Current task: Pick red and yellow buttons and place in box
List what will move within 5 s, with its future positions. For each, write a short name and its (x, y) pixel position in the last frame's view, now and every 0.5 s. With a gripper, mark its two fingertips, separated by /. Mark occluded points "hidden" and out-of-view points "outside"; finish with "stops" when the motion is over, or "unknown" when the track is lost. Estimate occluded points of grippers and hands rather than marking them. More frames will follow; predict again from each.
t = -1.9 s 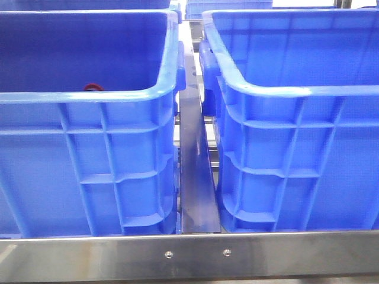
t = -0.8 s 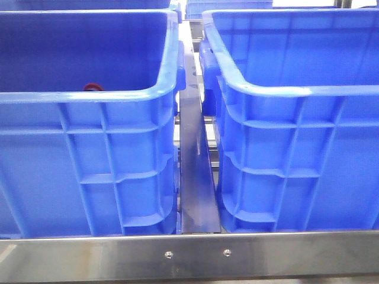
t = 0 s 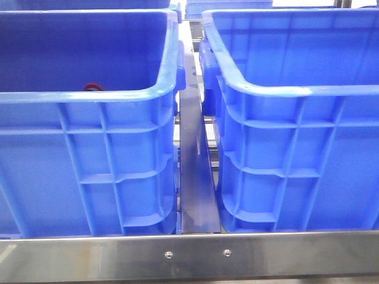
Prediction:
red push button: (91, 93) (91, 93) (91, 93) (91, 93) hidden (91, 93) (77, 51) hidden hidden hidden hidden
left gripper: outside outside (10, 33)/(56, 32) (52, 84)/(101, 83) (52, 106)/(101, 104) (69, 120)/(89, 117) (59, 74)/(80, 70) outside outside outside outside

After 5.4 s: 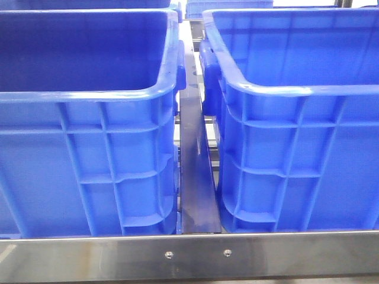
red push button: hidden hidden hidden hidden hidden hidden hidden hidden (325, 64) (308, 85) (307, 85)
right gripper: outside outside outside outside outside outside outside outside (318, 45)/(334, 48) (296, 76)/(312, 76) (291, 66)/(316, 65)

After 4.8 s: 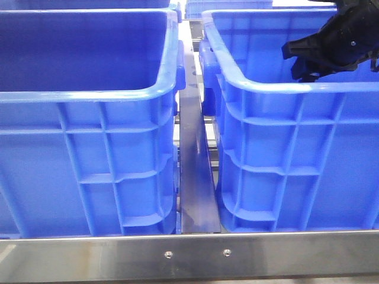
left gripper: outside outside outside outside outside outside (0, 86)/(19, 83) (0, 122)/(30, 120) (0, 106)/(17, 103) (0, 27)/(13, 24) outside
right gripper: (294, 78)/(309, 78) (287, 47)/(327, 46) outside outside outside outside outside outside outside outside outside

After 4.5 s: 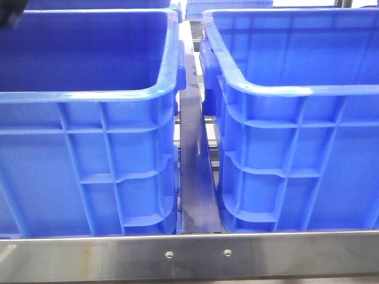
push button with dark body: (8, 14) hidden hidden hidden hidden hidden hidden hidden hidden (371, 83) hidden

